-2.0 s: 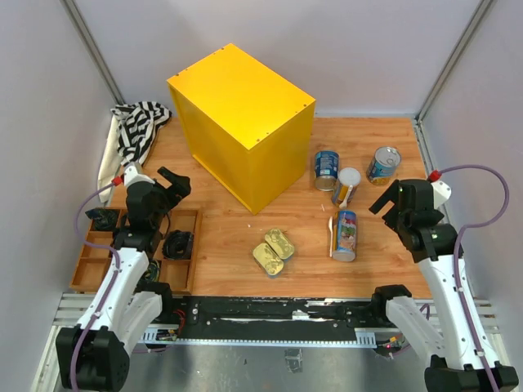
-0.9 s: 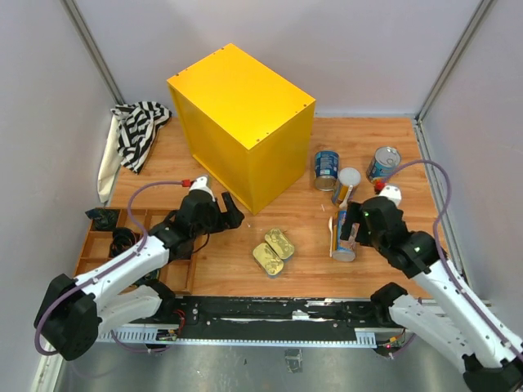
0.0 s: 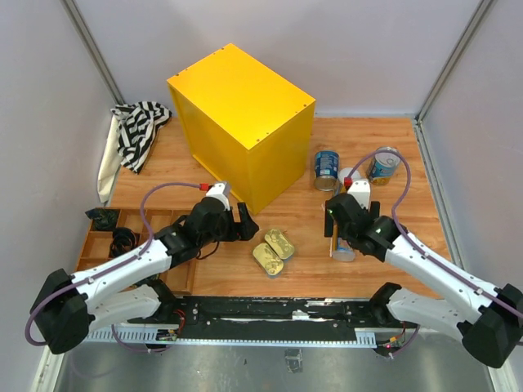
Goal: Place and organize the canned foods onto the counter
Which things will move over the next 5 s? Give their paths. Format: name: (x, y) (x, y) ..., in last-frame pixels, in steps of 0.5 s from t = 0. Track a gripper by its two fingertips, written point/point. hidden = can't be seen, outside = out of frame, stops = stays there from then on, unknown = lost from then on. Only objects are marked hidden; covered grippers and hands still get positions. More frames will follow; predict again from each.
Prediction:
tall colorful can with white lid and spoon: (344, 235) (344, 235) (344, 235) (344, 235) (344, 235) (344, 235) (343, 238) (340, 244) (340, 249) (332, 242) (320, 230)
robot's left gripper: (235, 227)/(258, 227) (237, 225)/(259, 227) (237, 224)/(258, 227) (236, 225)/(258, 228) (238, 224)/(260, 227) (239, 225)/(261, 228) (240, 224)/(261, 229) (243, 222)/(264, 225) (245, 221)/(265, 223) (245, 221)/(265, 224) (247, 215)/(266, 221)
robot's right gripper: (333, 225)/(363, 225) (334, 217)/(363, 218) (332, 218)/(359, 220) (328, 221)/(356, 223) (332, 232)/(361, 234) (330, 247)/(359, 250) (334, 250)/(354, 252) (332, 253)/(353, 250) (329, 247)/(350, 240) (320, 239)/(340, 231) (307, 221)/(326, 214)

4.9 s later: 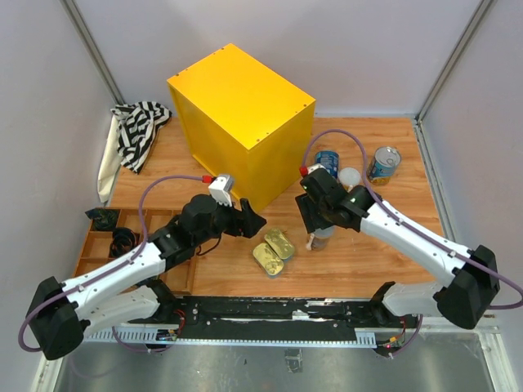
tall colorful can with white lid and spoon: (322, 231) (308, 221) (306, 222) (306, 222) (306, 222) (307, 222) (312, 218) (324, 186) hidden hidden hidden
robot's left gripper: (246, 216)/(266, 220) (262, 222)/(279, 237) (274, 223)/(292, 242) (288, 216)/(308, 238) (299, 208)/(320, 228) (305, 209)/(319, 222) (307, 212)/(321, 228) (319, 158)/(339, 176) (285, 64)/(316, 75) (204, 39)/(233, 37) (188, 43)/(214, 37)
robot's right gripper: (309, 224)/(328, 217) (297, 211)/(315, 205) (287, 206)/(312, 198) (295, 197)/(322, 190) (315, 190)/(343, 185) (328, 191)/(356, 187) (334, 194)/(362, 192) (343, 192)/(371, 191) (342, 178)/(370, 178) (339, 173)/(368, 173) (337, 175)/(364, 174)

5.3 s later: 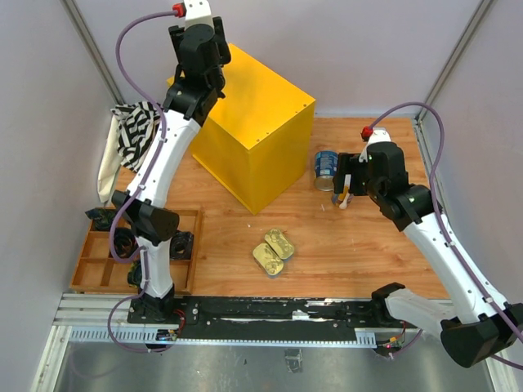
tall colorful can with white lid and spoon: hidden (212, 56) (212, 56) (212, 56) (212, 56) (216, 53) (218, 51) (219, 51) (221, 49) (222, 46) (221, 44)
robot's left gripper: (187, 42)/(212, 37) (195, 39)/(227, 32) (195, 43)/(228, 34) (187, 58)/(206, 52) (198, 68)/(203, 67) (200, 63)/(205, 61) (202, 62)/(207, 61) (200, 67)/(224, 65) (211, 61)/(233, 61) (212, 58)/(231, 57) (211, 58)/(233, 56)

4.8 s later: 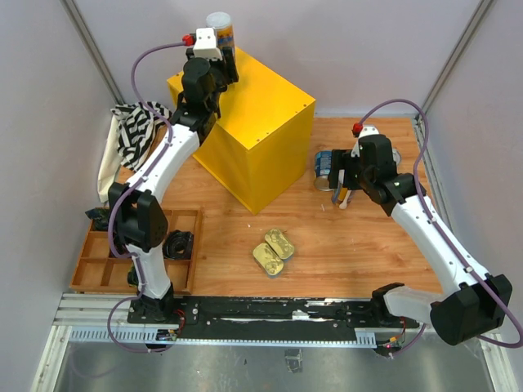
tall yellow can with white lid and spoon: (346, 188) (346, 188) (346, 188) (346, 188) (346, 188) (346, 192) (327, 207) (309, 215) (301, 217) stops
robot's left gripper: (211, 58)/(232, 57) (210, 60)/(238, 57) (211, 60)/(243, 58) (229, 101)/(260, 105) (257, 162)/(283, 177) (273, 193)/(296, 213) (278, 212)/(297, 235) (280, 219)/(298, 243) (283, 221)/(301, 244) (286, 220)/(305, 243) (293, 203)/(315, 222)
robot's right gripper: (330, 177)/(355, 176) (330, 177)/(356, 176) (337, 181)/(365, 182) (336, 184)/(362, 184) (337, 183)/(361, 183) (339, 187)/(359, 185) (316, 205)/(336, 200) (295, 216)/(314, 208) (291, 219)/(316, 210) (300, 212)/(327, 203) (315, 205)/(344, 198)

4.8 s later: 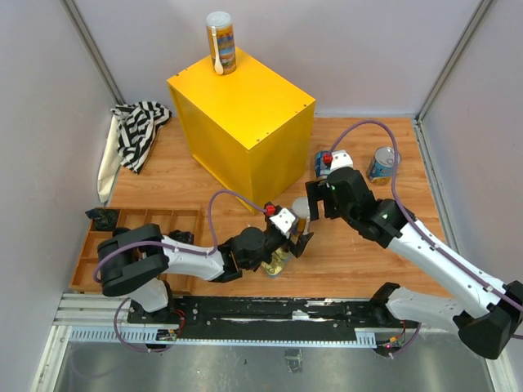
tall yellow can with white lid and spoon: (301, 217) (302, 216) (304, 216) (302, 220) (298, 208) (291, 172) hidden hidden (205, 67) stops
robot's left gripper: (292, 211)/(314, 232) (293, 196)/(317, 213) (301, 195)/(323, 211) (309, 201)/(323, 215) (311, 188)/(326, 205) (296, 139)/(318, 155) (262, 109)/(290, 121) (207, 51)/(240, 51) (186, 33)/(217, 26) (183, 34)/(209, 26) (188, 39)/(213, 31)
robot's right gripper: (310, 204)/(339, 197) (322, 203)/(352, 197) (324, 204)/(354, 198) (326, 206)/(357, 201) (330, 211)/(360, 207) (328, 219)/(357, 213) (332, 221)/(362, 216) (330, 215)/(361, 210) (332, 214)/(363, 210) (337, 215)/(368, 213) (341, 217)/(372, 216)

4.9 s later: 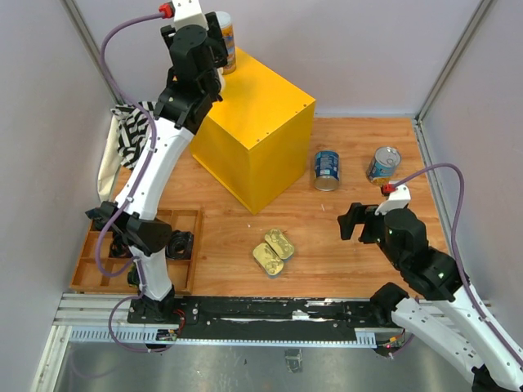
robot's left gripper: (185, 39)/(211, 31) (192, 44)/(217, 38) (188, 45)/(219, 38) (184, 46)/(219, 36) (188, 78)/(227, 72) (217, 91)/(219, 91) (228, 87)/(228, 87) (239, 91)/(239, 91) (231, 91)/(231, 91) (230, 89)/(230, 89) (226, 88)/(226, 88)
robot's right gripper: (339, 217)/(370, 215) (343, 221)/(374, 220) (341, 222)/(373, 220) (341, 222)/(373, 220) (339, 221)/(371, 219) (337, 222)/(368, 220) (336, 219)/(367, 216) (335, 218)/(366, 213) (332, 216)/(363, 211) (330, 215)/(361, 210) (328, 214)/(359, 209)

